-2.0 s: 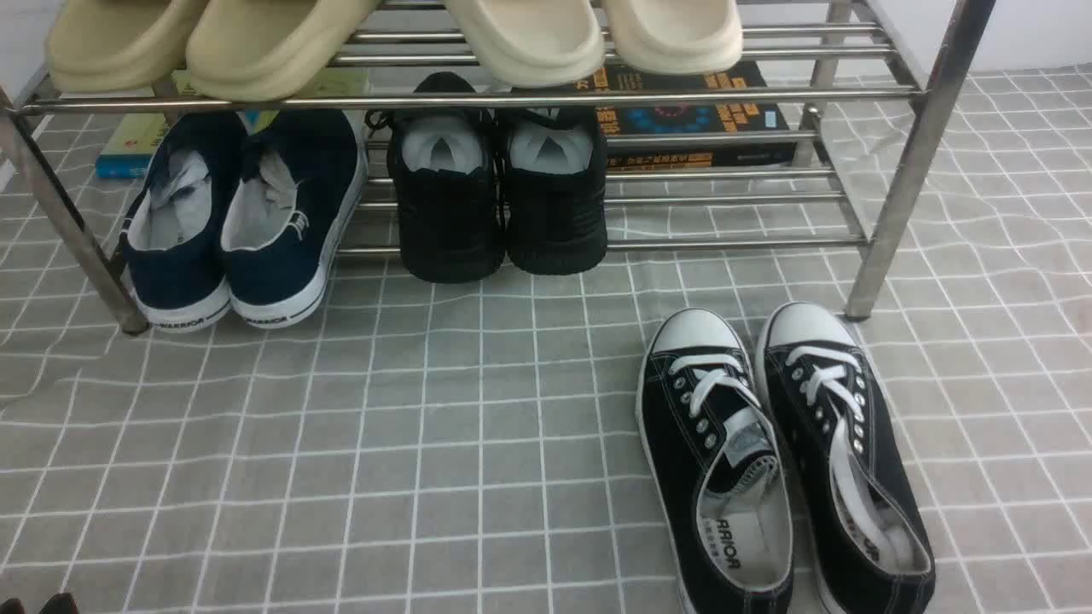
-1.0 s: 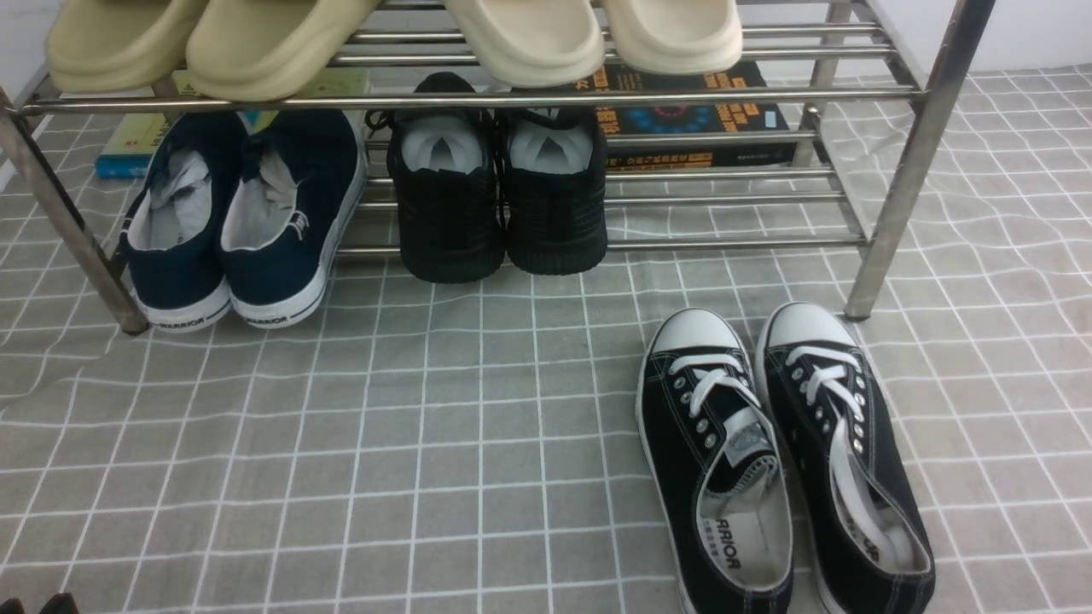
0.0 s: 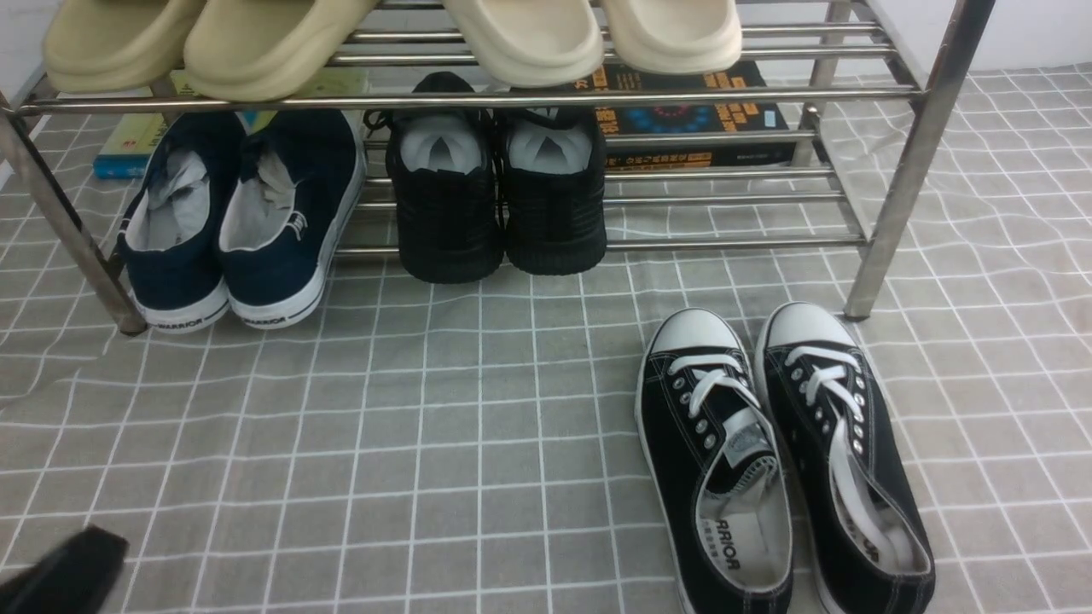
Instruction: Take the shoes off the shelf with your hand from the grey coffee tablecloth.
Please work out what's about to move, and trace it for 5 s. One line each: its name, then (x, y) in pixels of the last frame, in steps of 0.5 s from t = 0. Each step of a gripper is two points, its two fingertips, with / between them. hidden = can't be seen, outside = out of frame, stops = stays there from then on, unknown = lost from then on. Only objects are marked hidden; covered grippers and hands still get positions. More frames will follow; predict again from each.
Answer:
navy slip-on shoe: (183, 222) (183, 222) (173, 225) (151, 232) (128, 239) (114, 399) (135, 442) stops
navy slip-on shoe: (292, 213) (292, 213) (292, 213) (292, 213) (292, 213) (292, 213) (292, 213) (292, 213) (292, 215) (289, 266) (290, 374)
robot's left gripper: (100, 551)/(101, 535) (87, 405)/(100, 394) (91, 278)/(165, 234) (132, 293)/(154, 283) (53, 288)/(59, 286) (34, 466)/(41, 463) (51, 482)/(87, 465) (93, 279)/(149, 246) (217, 248)/(249, 222) (232, 307)/(237, 304) (206, 453)/(211, 450)

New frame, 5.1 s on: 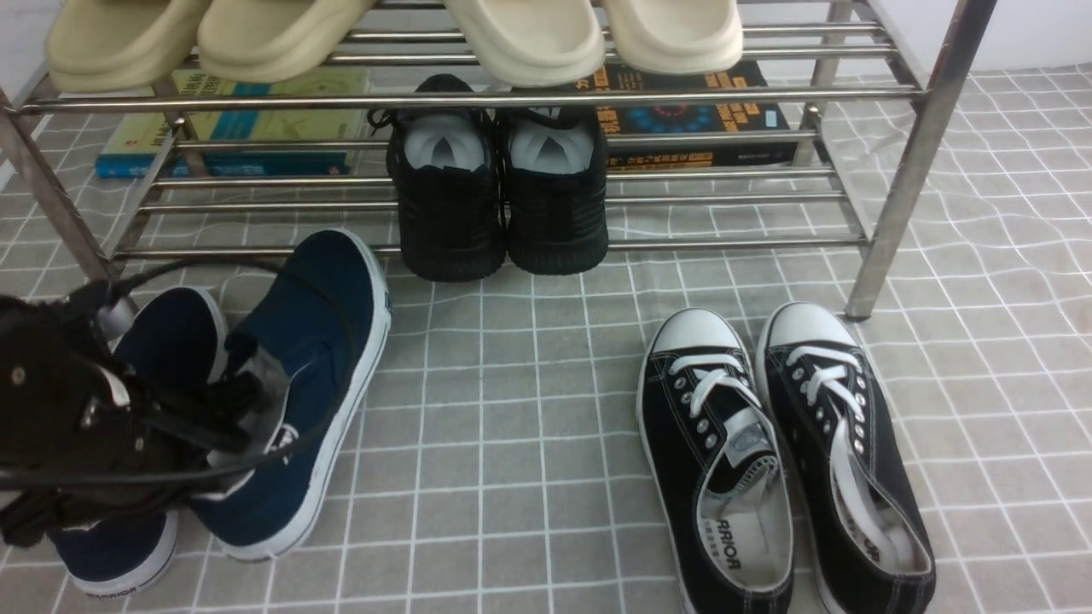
navy slip-on shoe: (290, 396) (282, 455) stops
robot's left gripper: (208, 467)/(213, 464) (192, 515)/(197, 511) (164, 510)/(204, 480) (59, 504)/(65, 502) (94, 568)/(95, 568) (90, 522)/(93, 523) (65, 600)/(70, 600) stops

